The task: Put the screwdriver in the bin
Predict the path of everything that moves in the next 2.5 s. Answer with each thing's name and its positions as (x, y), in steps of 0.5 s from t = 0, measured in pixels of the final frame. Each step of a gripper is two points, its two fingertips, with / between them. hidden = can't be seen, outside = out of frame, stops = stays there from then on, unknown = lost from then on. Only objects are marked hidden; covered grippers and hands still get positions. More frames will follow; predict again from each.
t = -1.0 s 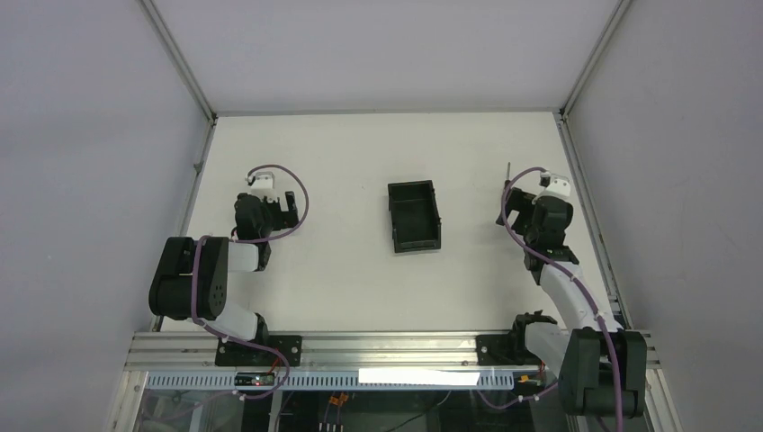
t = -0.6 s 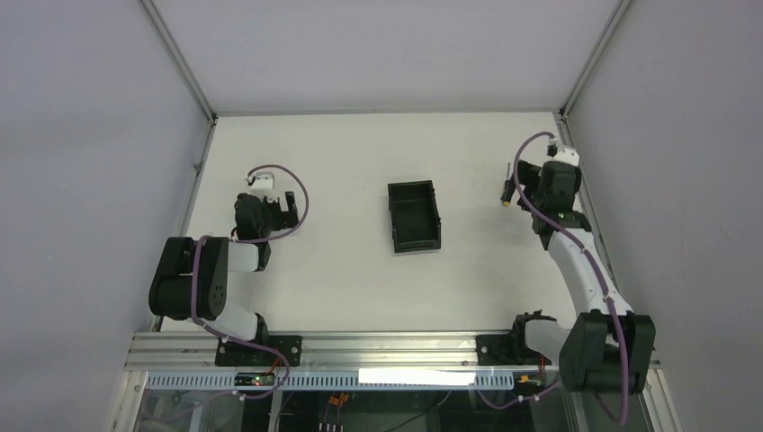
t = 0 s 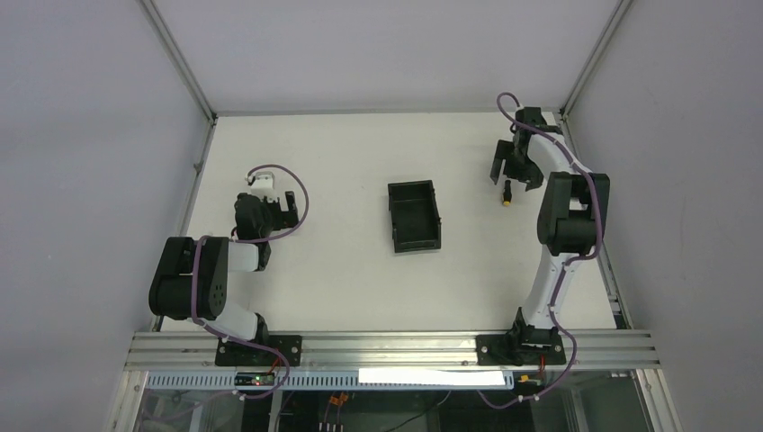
black and yellow screwdriver: (507, 186) (508, 186) (501, 160) (421, 194) (417, 213) (414, 216)
right gripper: (494, 183)/(526, 190) (504, 190)/(513, 191) (496, 165)/(504, 166) (422, 203)/(431, 199) (418, 220)/(427, 214) (413, 218)/(430, 210)

